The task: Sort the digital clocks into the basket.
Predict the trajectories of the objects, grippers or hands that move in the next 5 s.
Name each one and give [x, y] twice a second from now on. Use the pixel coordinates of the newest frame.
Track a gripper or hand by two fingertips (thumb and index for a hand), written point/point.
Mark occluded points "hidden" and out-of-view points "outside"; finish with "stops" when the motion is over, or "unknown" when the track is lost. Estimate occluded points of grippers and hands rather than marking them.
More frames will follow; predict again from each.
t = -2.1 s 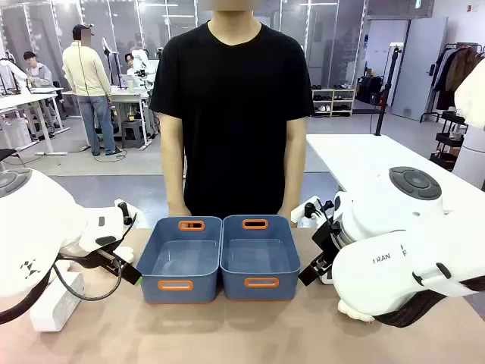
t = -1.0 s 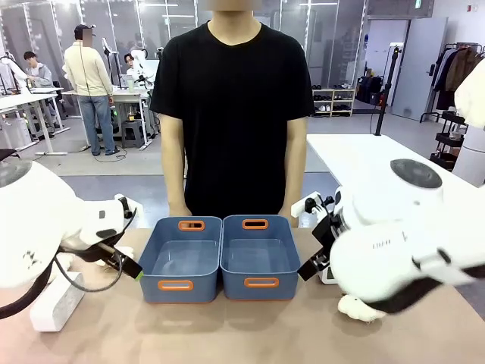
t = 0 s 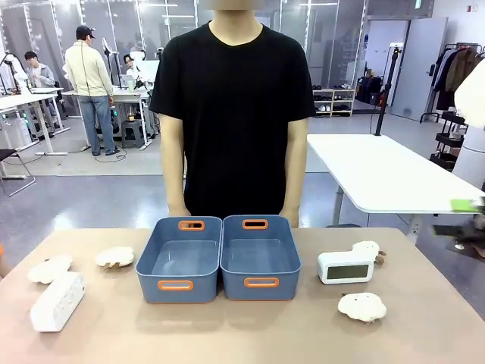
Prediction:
white cloud plush toy: [368, 253] [368, 253] [368, 253] [368, 253] [366, 253] [345, 224] [245, 214] [190, 249] [192, 256] stops
hand on the left: [189, 224]/[183, 234] [189, 224]/[183, 234] [193, 224]/[187, 234] [198, 222]/[192, 231] [208, 220]/[202, 229] [217, 219]/[211, 229] [204, 219]/[198, 228] [186, 215]/[180, 225] [180, 219]/[174, 227] [183, 228]/[179, 237] [181, 228]/[176, 238]
hand on the right: [280, 223]/[287, 233] [281, 222]/[287, 232] [279, 214]/[285, 221] [354, 226]/[371, 233] [349, 249]/[374, 260] [336, 219]/[352, 231] [240, 202]/[242, 226] [178, 241]/[183, 254] [200, 239]/[213, 249] [272, 208]/[277, 216] [288, 208]/[291, 217]
robot's left gripper: outside outside outside outside outside outside outside outside outside [26, 278]/[10, 279] [70, 284]/[43, 279]
robot's right gripper: [419, 225]/[434, 202] outside stops

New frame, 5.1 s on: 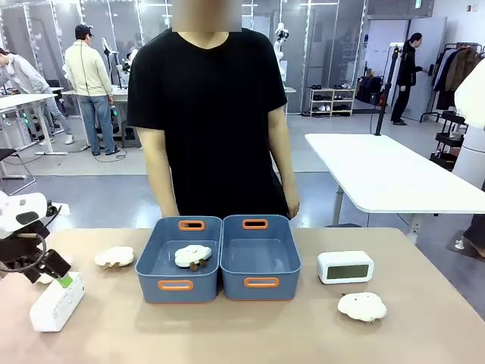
white rectangular digital clock: [58, 302] [58, 302] [58, 303] [58, 303] [58, 303] [58, 303] [58, 303] [58, 303] [58, 303] [60, 262] [111, 228]
white cloud plush toy: [114, 257] [114, 257] [114, 257] [114, 257] [114, 257] [152, 260] [192, 266] [196, 271] stops
hand on the left: [180, 227]/[175, 237] [186, 223]/[180, 233] [142, 225]/[133, 228] [139, 241]/[99, 251] [132, 250]/[97, 261] [167, 251]/[145, 268] [206, 254]/[194, 273] [194, 243]/[184, 254] [163, 209]/[154, 214] [171, 220]/[164, 227] [178, 226]/[172, 235]
hand on the right: [289, 210]/[291, 219] [283, 220]/[289, 228] [278, 223]/[285, 233] [292, 226]/[299, 235] [297, 226]/[304, 234] [300, 225]/[307, 233] [303, 225]/[310, 233] [302, 225]/[308, 233] [295, 226]/[301, 234] [284, 221]/[293, 230] [278, 215]/[288, 226]
robot's left gripper: [68, 284]/[40, 279] [72, 300]/[43, 296] [76, 307]/[55, 304] [75, 306]/[58, 304] [75, 306]/[58, 304] [75, 306]/[58, 304] [75, 306]/[58, 304] [75, 306]/[58, 304] [75, 306]/[58, 304] [79, 296]/[62, 294] [101, 215]/[82, 213]

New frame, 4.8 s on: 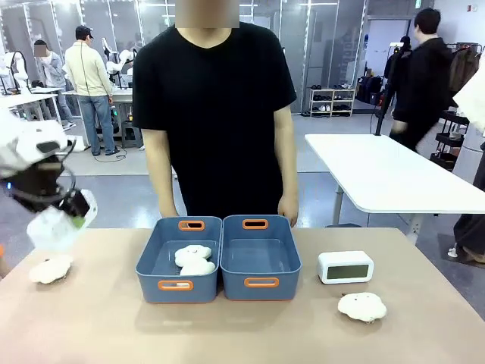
white rectangular digital clock: [62, 221] [184, 238] [242, 234] [246, 240] [250, 247] [253, 254] stops
white cloud plush toy: [362, 307] [362, 307] [362, 307] [362, 307] [362, 307] [362, 307] [362, 300] [357, 277] [314, 211] [247, 210] [186, 251]
hand on the left: [178, 226]/[172, 235] outside [191, 226]/[186, 235] [200, 220]/[195, 228] [208, 214]/[204, 221] [217, 208]/[212, 215] [217, 207]/[213, 214] [216, 208]/[211, 215] [205, 213]/[200, 221] [186, 216]/[180, 224] [165, 219]/[158, 228]
hand on the right: [279, 215]/[289, 226] [276, 215]/[287, 225] [277, 218]/[286, 227] [299, 219]/[309, 229] [322, 221]/[331, 231] [344, 222]/[353, 234] [348, 254]/[360, 269] [348, 263]/[361, 282] [314, 200]/[318, 224] [249, 199]/[251, 221] [182, 245]/[194, 257]
robot's left gripper: [82, 233]/[64, 231] [190, 236]/[171, 233] [257, 230]/[239, 227] [275, 236]/[246, 233] [275, 231]/[243, 228] [252, 219]/[218, 220] [139, 213]/[106, 232] outside outside outside outside

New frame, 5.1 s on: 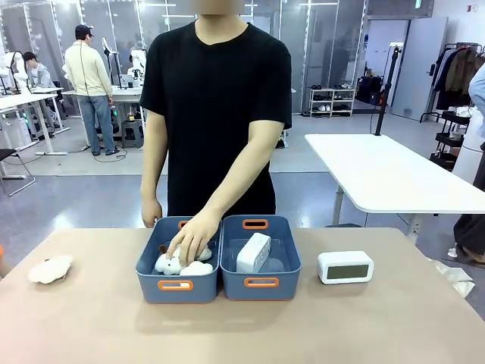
white digital clock with dark display: [346, 268] [346, 268] [346, 268] [346, 268] [346, 268] [346, 268] [347, 269] [348, 268] [343, 244] [324, 203] [340, 191]
white cloud plush toy: [50, 270] [50, 270] [50, 270] [50, 270] [50, 270] [50, 270] [50, 270] [51, 271] [68, 259] [132, 242] [196, 246]
hand on the left: [161, 220]/[153, 229] [165, 224]/[158, 232] [172, 228]/[166, 237] [167, 230]/[161, 239] [181, 223]/[175, 232] [168, 226]/[155, 235] [115, 244]/[85, 250] [72, 261]/[33, 268] [85, 254]/[59, 268] [147, 233]/[128, 248] [206, 233]/[199, 249]
hand on the right: [169, 254]/[183, 265] [197, 218]/[204, 228] [272, 213]/[277, 222] [285, 209]/[289, 216] [292, 219]/[297, 227] [289, 224]/[296, 232] [273, 222]/[279, 231] [259, 221]/[264, 230] [257, 222]/[263, 231] [270, 222]/[277, 231] [285, 223]/[292, 231]
robot's right gripper: outside [441, 208]/[443, 203] [380, 229]/[382, 252] [382, 230]/[386, 253] [347, 229]/[355, 252] [338, 248]/[347, 270] [337, 269]/[343, 283] [340, 273]/[342, 278] [340, 247]/[344, 259] [287, 203]/[291, 214] [350, 172]/[352, 183]

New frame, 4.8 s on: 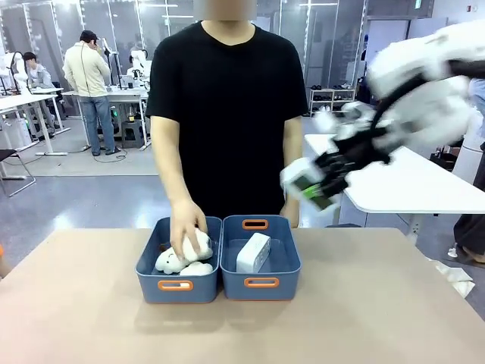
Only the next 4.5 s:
white digital clock with dark display: [309, 186] [386, 199] [397, 203] [314, 206] [266, 238] [267, 267] stops
white cloud plush toy: [194, 245] [199, 249] stops
hand on the left: [205, 234]/[198, 253] [207, 231]/[200, 243] [202, 223]/[195, 231] [192, 218]/[186, 226] [186, 224]/[180, 233] [184, 224]/[178, 233] [199, 223]/[192, 232] [213, 221]/[207, 231] [209, 222]/[203, 231] [193, 223]/[187, 233]
hand on the right: [280, 222]/[287, 231] [293, 224]/[299, 232] [298, 224]/[304, 232] [288, 222]/[294, 231] [279, 218]/[285, 228] [283, 218]/[289, 228] [294, 221]/[300, 230] [305, 224]/[311, 233] [300, 224]/[306, 233] [284, 223]/[291, 233]
robot's right gripper: [287, 191]/[290, 202] [447, 192]/[450, 206] [376, 183]/[381, 197] [301, 197]/[303, 209] [253, 234]/[255, 247] [255, 240]/[260, 261] [259, 234]/[264, 256] stops

